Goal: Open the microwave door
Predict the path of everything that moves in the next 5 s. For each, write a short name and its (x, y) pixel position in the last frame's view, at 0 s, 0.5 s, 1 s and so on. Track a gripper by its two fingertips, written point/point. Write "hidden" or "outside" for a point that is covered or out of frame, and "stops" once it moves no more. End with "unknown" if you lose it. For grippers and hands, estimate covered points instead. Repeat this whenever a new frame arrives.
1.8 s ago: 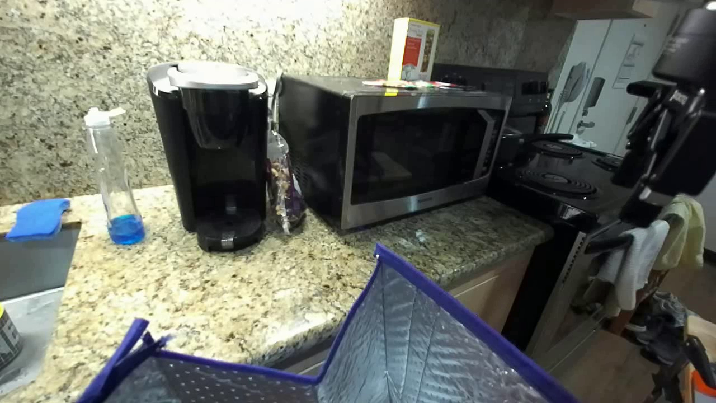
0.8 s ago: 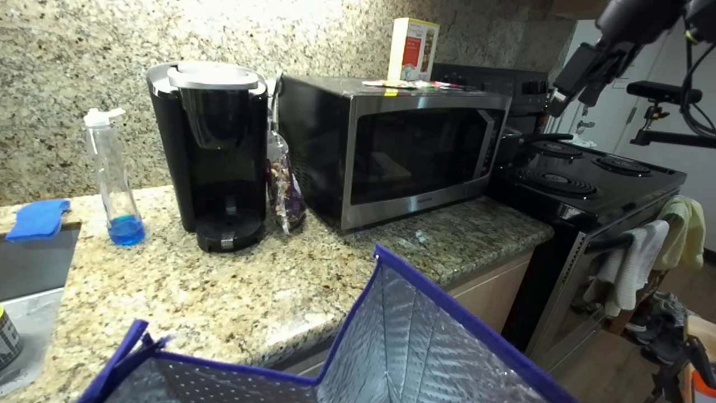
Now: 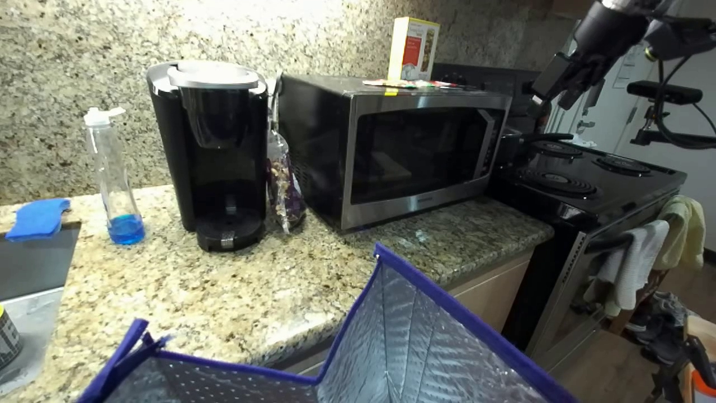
gripper: (562, 108)/(531, 116) (539, 110)/(510, 114) (512, 110)/(487, 115) (486, 120)/(469, 122) (485, 120)/(472, 122) (488, 119)/(466, 123) (487, 122)/(465, 125) (481, 127)/(469, 129) (481, 128)/(473, 129) (482, 128)/(473, 129) (503, 136)/(493, 136)

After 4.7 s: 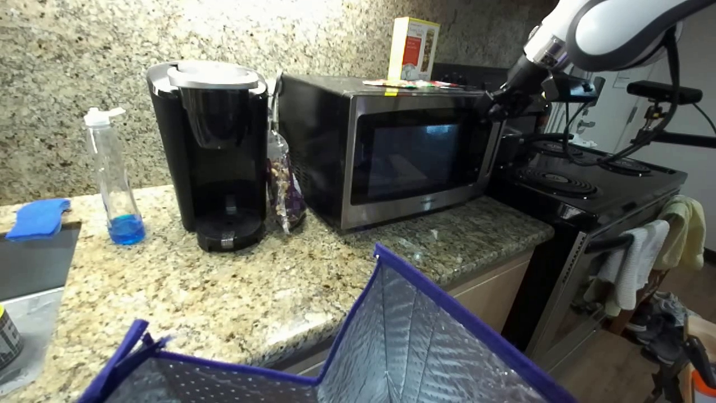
gripper: (487, 130)/(478, 130) (520, 135)/(504, 134) (554, 124)/(523, 120) (596, 110)/(564, 110) (601, 96)/(573, 101) (565, 47)/(550, 58) (546, 47)/(535, 59) (507, 79)/(507, 93) (499, 95)/(505, 111) (493, 99)/(505, 116) (493, 99)/(507, 116)

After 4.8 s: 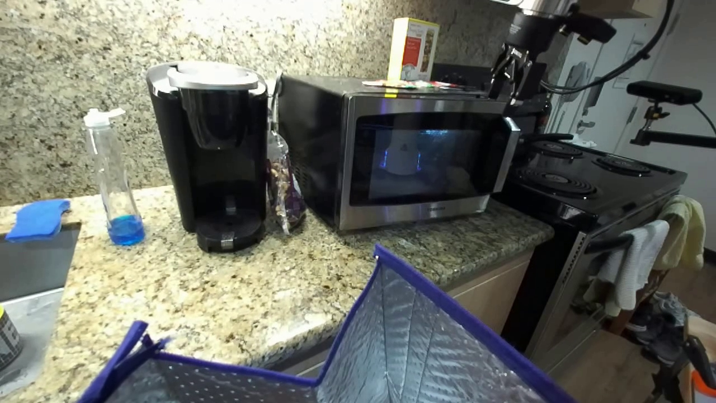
stainless steel microwave door: (424, 160) (424, 160) (424, 160) (424, 160) (426, 161) (433, 165) (437, 166) (437, 166) (442, 168) (454, 176) (463, 186)
gripper: (493, 99)/(506, 116) (494, 96)/(505, 115) (491, 92)/(499, 112) (482, 100)/(492, 120) (491, 104)/(502, 122) (513, 96)/(527, 107) (513, 90)/(517, 100) (496, 115)/(496, 126) (490, 126)/(494, 133) (504, 122)/(522, 127) (511, 121)/(551, 115)

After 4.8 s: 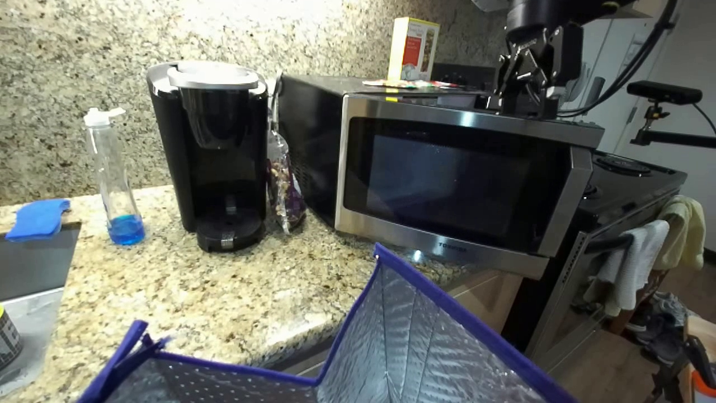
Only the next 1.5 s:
stainless steel microwave door: (462, 182) (464, 192) (466, 202) (468, 210)
gripper: (509, 124)/(544, 121) (504, 105)/(530, 100) (541, 82)/(551, 74) (590, 84)/(580, 74)

